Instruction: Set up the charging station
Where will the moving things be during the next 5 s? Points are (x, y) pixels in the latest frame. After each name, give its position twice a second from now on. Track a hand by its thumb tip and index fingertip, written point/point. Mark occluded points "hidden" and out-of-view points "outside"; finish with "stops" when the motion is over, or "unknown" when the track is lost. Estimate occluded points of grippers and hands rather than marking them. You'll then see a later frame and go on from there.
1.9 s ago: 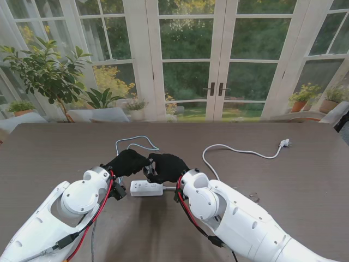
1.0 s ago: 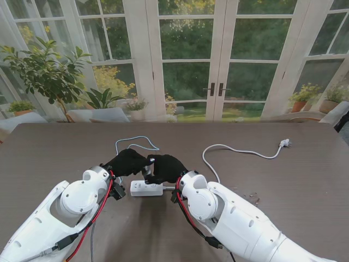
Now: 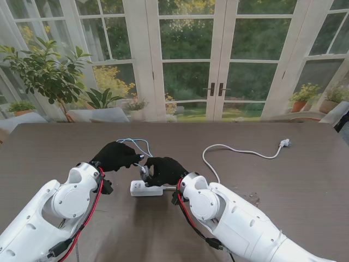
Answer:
grey USB charger: (145, 174) (145, 174) (146, 173) (146, 171) (147, 169) (148, 168) (148, 168) (149, 167) (150, 167) (150, 169) (149, 172)
light blue charging cable: (133, 151) (134, 153) (135, 153) (135, 152) (137, 150) (139, 148) (141, 146) stops
left hand: (138, 162)/(143, 157) (140, 156)/(140, 151) (137, 158)/(136, 152) (133, 172)/(132, 165) (132, 181)/(132, 172) (132, 185)/(134, 171) (134, 187)/(138, 171) (136, 188)/(139, 177) (137, 190)/(141, 180) stops
right hand: (146, 182)/(146, 164) (146, 183)/(147, 166) (147, 182)/(147, 166) (147, 180)/(149, 164) (148, 178)/(150, 162) (148, 177)/(150, 161) (149, 176)/(151, 160) (149, 176)/(151, 160) (150, 176)/(152, 160) (150, 178)/(152, 162) (148, 181)/(151, 165)

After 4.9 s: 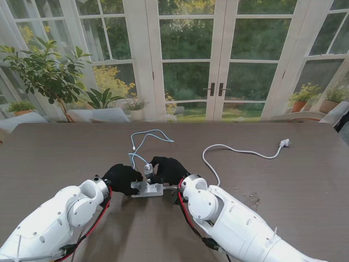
grey USB charger: (149, 172) (147, 174) (146, 176) (146, 178) (146, 179) (147, 179) stops
right hand: (149, 181)/(151, 165) (145, 183)/(149, 166) (144, 185)/(148, 167) (146, 186)/(148, 168) (146, 186)/(146, 169) (146, 187)/(145, 171) (148, 188)/(147, 172) (149, 188)/(149, 172) (148, 188)/(148, 171) stops

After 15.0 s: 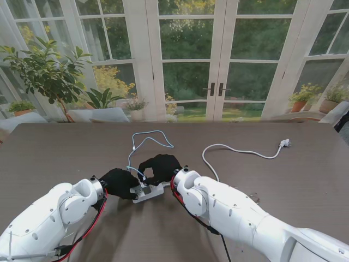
right hand: (145, 181)/(141, 179) (146, 181)/(143, 180) (148, 182)/(145, 175) (154, 187)/(147, 175) (161, 188)/(154, 178) (166, 189)/(158, 181) (166, 191)/(154, 186) (166, 191)/(153, 186) (166, 191)/(153, 186) (166, 193)/(153, 186) (166, 195)/(153, 186)

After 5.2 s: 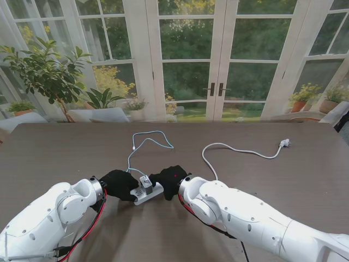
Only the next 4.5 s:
left hand: (137, 199)/(138, 186) (137, 199)/(138, 186) (137, 200)/(138, 186) (136, 200)/(137, 187) (131, 202)/(133, 190) (123, 203)/(125, 194) (117, 189)/(116, 178) (115, 175)/(113, 159) (119, 171)/(117, 155) (125, 173)/(122, 157)
right hand: (166, 195)/(153, 186) (165, 198)/(152, 185) (165, 197)/(154, 184) (166, 195)/(159, 182) (166, 190)/(162, 179) (165, 185)/(164, 175) (167, 176)/(168, 167) (176, 168)/(176, 158) (187, 169)/(188, 158) (192, 178)/(192, 166)

